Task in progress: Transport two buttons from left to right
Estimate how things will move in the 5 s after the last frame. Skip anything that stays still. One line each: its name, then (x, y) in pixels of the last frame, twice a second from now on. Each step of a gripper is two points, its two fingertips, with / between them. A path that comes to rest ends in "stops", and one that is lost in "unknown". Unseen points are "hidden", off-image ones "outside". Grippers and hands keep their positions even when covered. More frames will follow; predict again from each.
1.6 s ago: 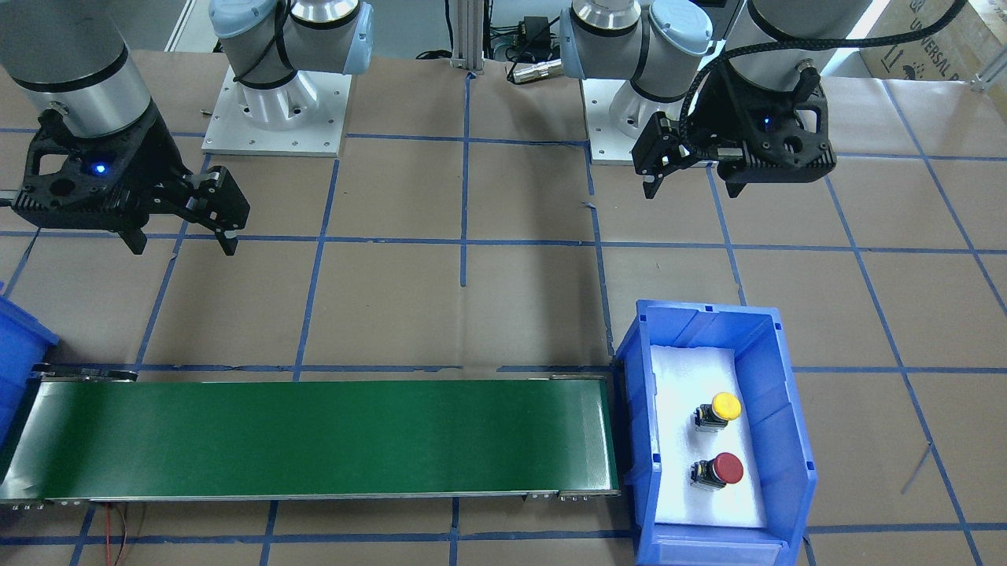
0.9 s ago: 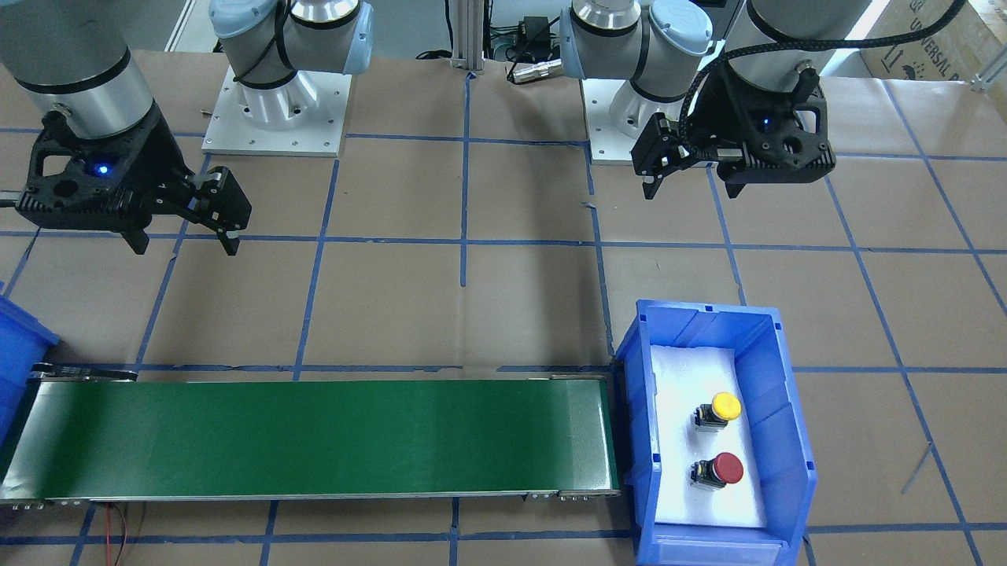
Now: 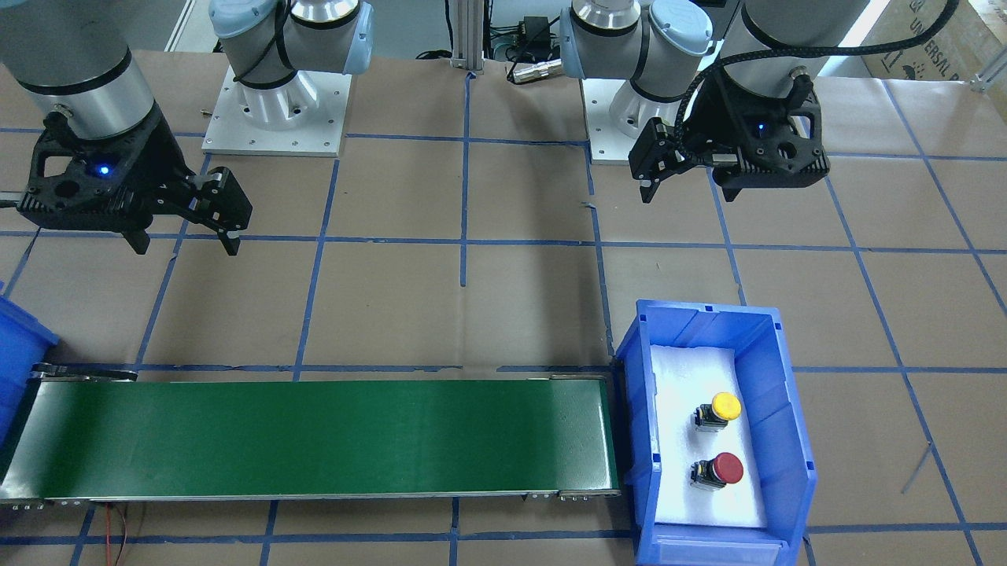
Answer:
yellow push button: (717, 410) (717, 410) (717, 410) (717, 410) (717, 410) (717, 410) (723, 405) (733, 397) (725, 392) (662, 399) (598, 407)
robot's left gripper: (723, 194)/(647, 195) (742, 239)/(665, 239) (772, 326)/(702, 328) (759, 393)/(695, 394) (749, 403)/(687, 405) (749, 406)/(687, 408) (740, 406)/(691, 407) (735, 408)/(708, 409) (747, 375)/(719, 378) (675, 368)/(647, 371) (610, 397)/(582, 402)

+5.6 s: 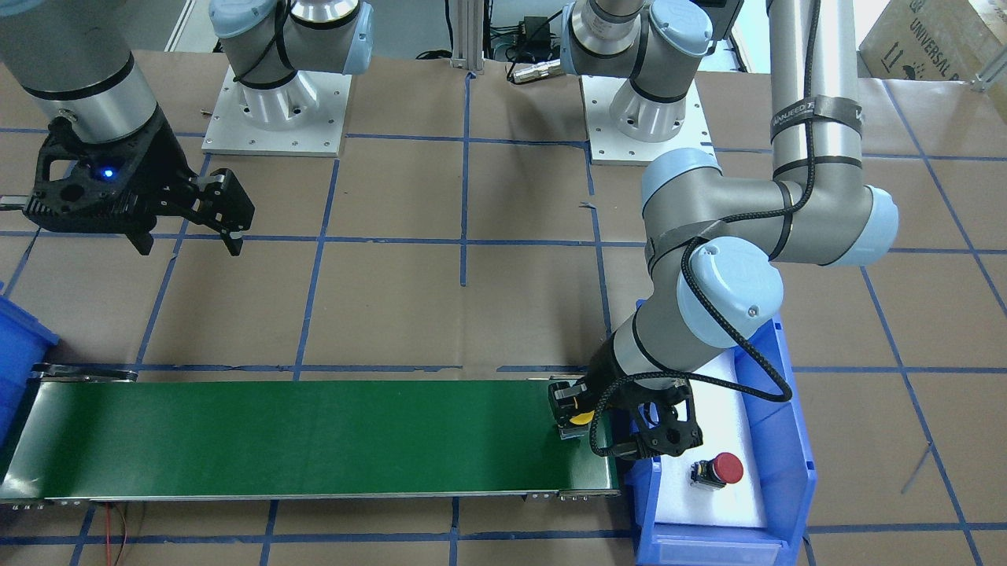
yellow push button: (577, 420) (565, 421) (553, 421) (542, 421) (531, 421) (521, 421) (510, 421) (499, 421) (488, 421) (476, 422) (465, 423)
red push button: (717, 470) (717, 470) (717, 470) (717, 470) (717, 470) (717, 470) (717, 470) (717, 470) (708, 465) (670, 443) (632, 422)
robot's left gripper: (587, 411)/(561, 416) (582, 413)/(548, 419) (640, 379)/(574, 385) (739, 382)/(671, 386) (755, 417)/(689, 418) (752, 446)/(689, 448) (769, 462)/(708, 467) (762, 468)/(708, 472) (741, 473)/(715, 475) (763, 447)/(734, 451) (698, 404)/(669, 410)

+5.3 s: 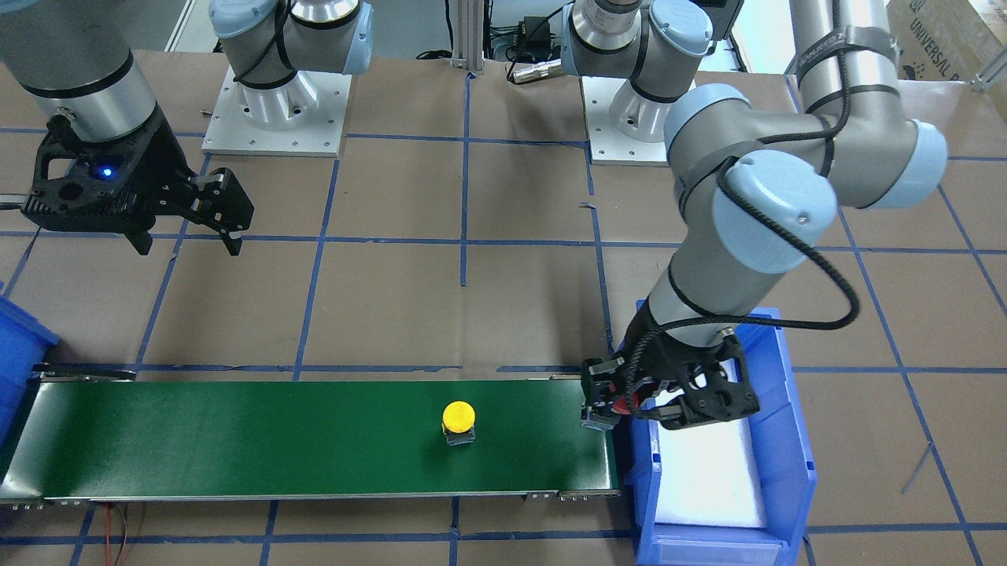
yellow push button: (458, 423) (447, 423) (435, 423) (423, 423) (412, 424) (401, 424) (389, 424) (378, 424) (367, 424) (355, 424) (342, 424)
red push button: (609, 409) (579, 418) (576, 423) (573, 423) (561, 421) (549, 421) (537, 421) (526, 421) (515, 421) (503, 421) (491, 421)
robot's left gripper: (634, 404)/(604, 409) (587, 421)/(558, 424) (594, 421)/(564, 426) (611, 419)/(549, 429) (629, 374)/(558, 383) (701, 259)/(628, 267) (753, 195)/(676, 201) (751, 189)/(674, 191) (755, 201)/(675, 203) (742, 199)/(665, 201) (738, 200)/(663, 203)

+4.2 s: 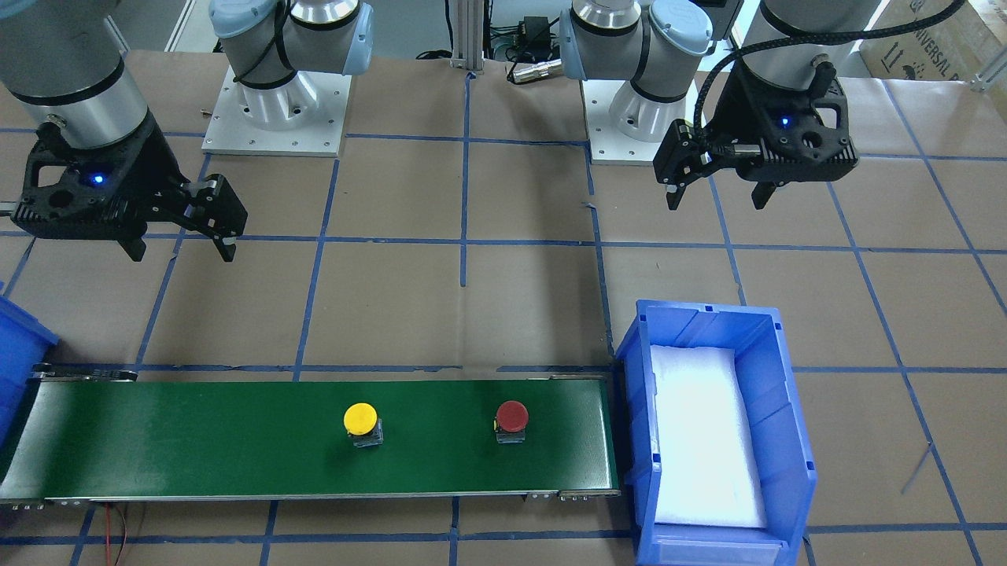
yellow push button: (363, 424) (351, 424) (338, 424) (326, 424) (315, 424) (304, 425) (292, 426) (280, 426) (268, 426) (257, 426) (246, 426)
red push button: (511, 421) (499, 421) (487, 421) (475, 421) (464, 422) (453, 423) (441, 423) (430, 423) (420, 423) (409, 423) (398, 424)
robot's right gripper: (228, 255)/(145, 255) (227, 254)/(144, 254) (229, 256)/(146, 256) (235, 256)/(152, 258) (232, 295)/(149, 300) (218, 356)/(134, 363) (238, 396)/(160, 403) (243, 410)/(167, 415) (248, 408)/(174, 410) (262, 408)/(188, 407) (271, 423)/(200, 423)

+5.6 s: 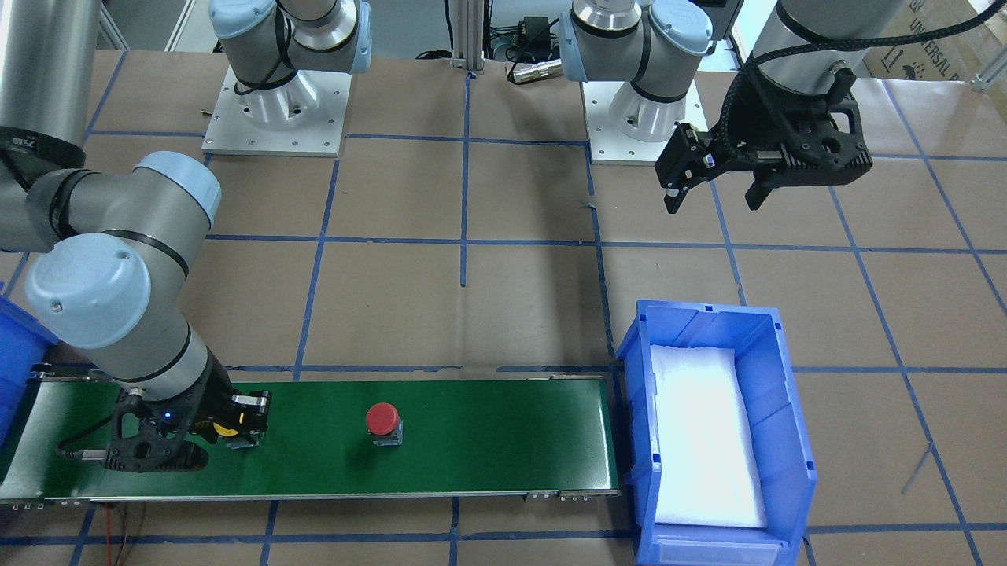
red push button: (384, 424) (373, 424) (362, 424) (351, 424) (340, 424) (329, 424) (318, 424) (307, 424) (296, 424) (286, 424) (276, 424)
robot's right gripper: (257, 434)/(213, 435) (176, 396)/(143, 397) outside outside outside outside outside outside outside outside outside

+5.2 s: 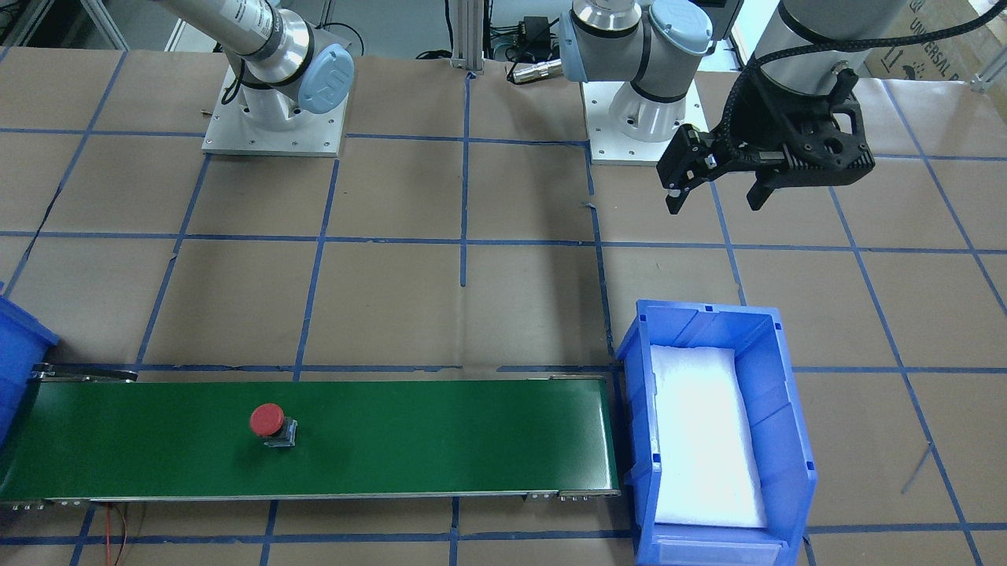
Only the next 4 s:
red push button: (272, 424) (262, 425) (251, 426) (240, 426) (228, 426) (217, 427) (206, 427) (180, 423) (133, 411)
robot's right gripper: outside outside outside (140, 400)/(54, 406) (201, 405)/(120, 409) (221, 425)/(147, 430) (225, 429)/(152, 433) (223, 430)/(162, 434) (161, 428)/(130, 429)

